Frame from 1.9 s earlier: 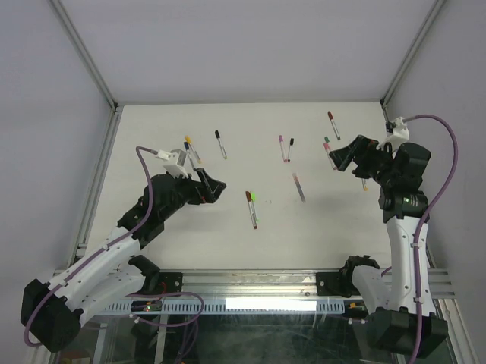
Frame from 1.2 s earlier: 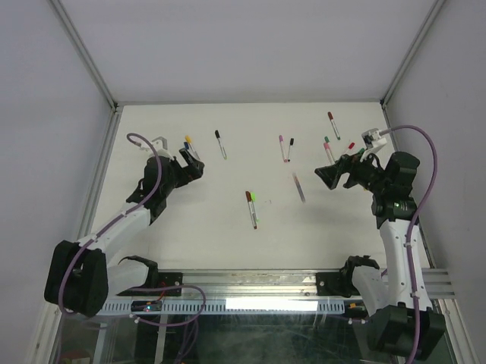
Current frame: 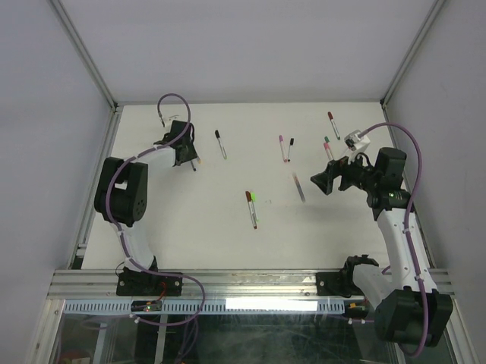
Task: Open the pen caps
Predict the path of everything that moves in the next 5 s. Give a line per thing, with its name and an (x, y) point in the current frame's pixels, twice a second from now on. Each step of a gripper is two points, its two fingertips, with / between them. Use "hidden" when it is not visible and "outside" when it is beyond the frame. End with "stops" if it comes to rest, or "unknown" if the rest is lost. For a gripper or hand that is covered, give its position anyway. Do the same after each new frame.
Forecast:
white pen body with blue end: (191, 158) (188, 158) (186, 160) (187, 173) (197, 188) (199, 199) (200, 201) (201, 200) (211, 198) (234, 196) (249, 195)
blue pen cap: hidden hidden hidden hidden (200, 177) hidden hidden hidden hidden (233, 179) (247, 178)
robot's left gripper: (182, 159)/(191, 156) (184, 160)/(192, 158) (185, 161)/(187, 160) (187, 172)/(189, 172) (197, 190)/(199, 190) (201, 201)/(203, 201) (198, 199)/(203, 198) (198, 195)/(203, 194) (206, 196)/(207, 196) (234, 192)/(235, 192) (250, 190)/(251, 190)
robot's right gripper: (311, 177)/(330, 166) (311, 178)/(329, 166) (306, 180)/(323, 167) (293, 187)/(305, 176) (281, 191)/(290, 181) (276, 195)/(284, 186) (276, 195)/(284, 186) (276, 195)/(284, 186) (264, 203)/(271, 195) (246, 206)/(253, 203) (246, 202)/(250, 202)

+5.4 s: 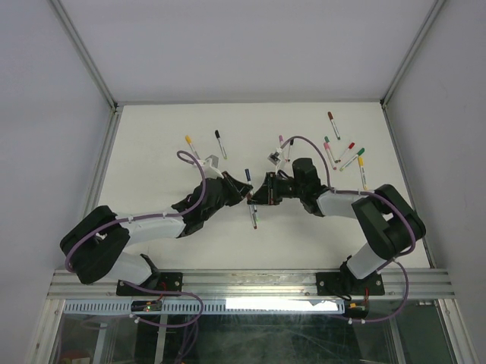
white pen body with blue end: (251, 192) (261, 185) (270, 179) (279, 172) (280, 173) (279, 178) (276, 183) (274, 181) (272, 182) (272, 186) (271, 189)
blue pen cap: (248, 174) (255, 168) (263, 161) (270, 155) (270, 156) (268, 160) (262, 157) (248, 133) hidden hidden hidden
robot's left gripper: (250, 187)/(251, 186) (241, 185)/(252, 183) (240, 171)/(250, 172) (259, 160)/(274, 156) (268, 157)/(275, 154) (272, 163)/(272, 163) (274, 165)/(274, 165) (270, 157)/(270, 157) (226, 105)/(227, 105) (210, 162)/(211, 162) (191, 186)/(192, 185)
robot's right gripper: (247, 202)/(248, 202) (256, 189)/(256, 189) (276, 180)/(276, 180) (278, 182)/(278, 182) (279, 183)/(279, 183) (275, 189)/(277, 184) (274, 189)/(275, 185) (270, 185)/(270, 184) (267, 191)/(267, 191) (268, 195)/(269, 195) (267, 196)/(267, 196)

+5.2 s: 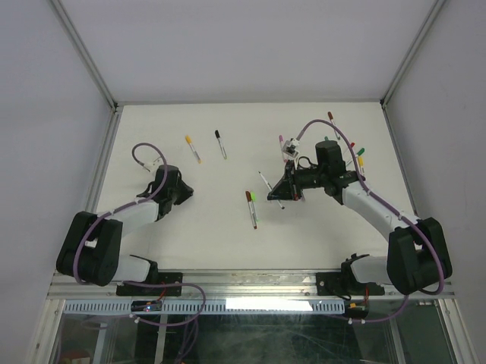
white pen body with blue end: (271, 190) (271, 190) (270, 190) (267, 190) (253, 197) (229, 205) (215, 212) (209, 216) (207, 217) stops
robot's left gripper: (190, 191)/(191, 190) (186, 186)/(190, 183) (183, 186)/(190, 181) (186, 182)/(196, 175) (188, 175)/(202, 167) (179, 173)/(195, 164) (144, 170)/(166, 159) (141, 176)/(165, 165) (141, 176)/(165, 165) (147, 175)/(172, 168) (172, 188)/(191, 179)
robot's right gripper: (267, 196)/(267, 196) (267, 197)/(268, 196) (267, 197)/(267, 197) (263, 197)/(263, 197) (255, 204)/(255, 204) (229, 216)/(229, 216) (212, 216)/(212, 216) (211, 217)/(214, 215) (209, 218)/(214, 214) (205, 215)/(212, 206) (248, 198)/(251, 187)

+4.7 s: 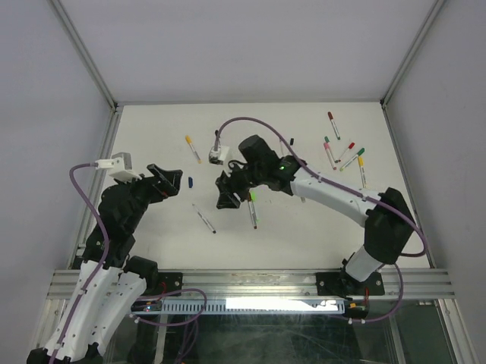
white pen body with yellow end: (194, 150) (194, 150) (194, 150) (194, 150) (194, 150) (194, 155) (194, 162) (214, 167) (234, 173) (251, 178) (251, 178)
yellow pen cap: (188, 140) (188, 140) hidden hidden hidden hidden hidden hidden hidden (247, 159) (246, 160)
robot's left gripper: (157, 177)/(180, 170) (178, 192)/(196, 181) (175, 192)/(192, 175) (183, 154)/(197, 145) (187, 153)/(196, 148) (191, 151)/(192, 151) (194, 160)/(194, 160) (220, 173)/(220, 172) (244, 176)/(245, 176) (252, 176)/(252, 176) (250, 177)/(255, 176)
robot's right gripper: (218, 206)/(221, 195) (264, 189)/(267, 178) (269, 184)/(271, 173) (268, 184)/(271, 174) (268, 185)/(271, 175) (268, 186)/(270, 176) (260, 190)/(262, 182) (254, 191)/(259, 185) (251, 193)/(256, 188) (250, 194)/(253, 192) (250, 192)/(250, 192)

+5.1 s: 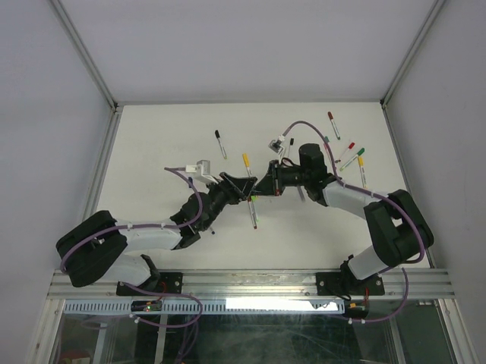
white pen body with yellow end: (251, 178) (251, 181) (251, 183) (251, 183) (252, 186) (254, 189) stops
robot's left gripper: (246, 179)/(255, 177) (230, 173)/(245, 172) (234, 161)/(250, 154) (240, 165)/(249, 161) (246, 166)/(248, 165) (252, 172)/(254, 172) (253, 170)/(255, 169) (247, 170)/(255, 168) (247, 173)/(255, 171) (249, 172)/(251, 172) (231, 141)/(233, 140)

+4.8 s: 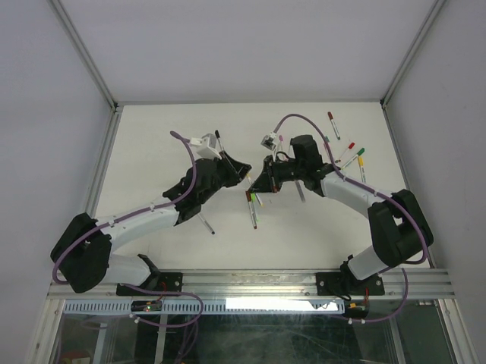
white pen body with yellow end: (254, 190) (252, 191) (250, 193) (248, 194) (248, 195) (248, 195) (242, 201) (216, 210) (215, 214) (214, 214) (211, 217)
robot's left gripper: (246, 165)/(248, 164) (209, 122)/(211, 121) (205, 167)/(207, 166) (201, 177)/(203, 177) (197, 179)/(201, 177) (195, 179)/(201, 176) (189, 173)/(197, 169) (174, 184)/(185, 177) (171, 190)/(182, 182) (172, 190)/(182, 183) (182, 192)/(194, 185)
robot's right gripper: (249, 191)/(249, 191) (245, 196)/(245, 196) (244, 197)/(244, 197) (244, 198)/(244, 198) (245, 199)/(245, 199) (245, 199)/(245, 199) (240, 205)/(240, 205) (212, 214)/(212, 214) (214, 217)/(217, 216) (213, 217)/(218, 215) (214, 205)/(218, 202)

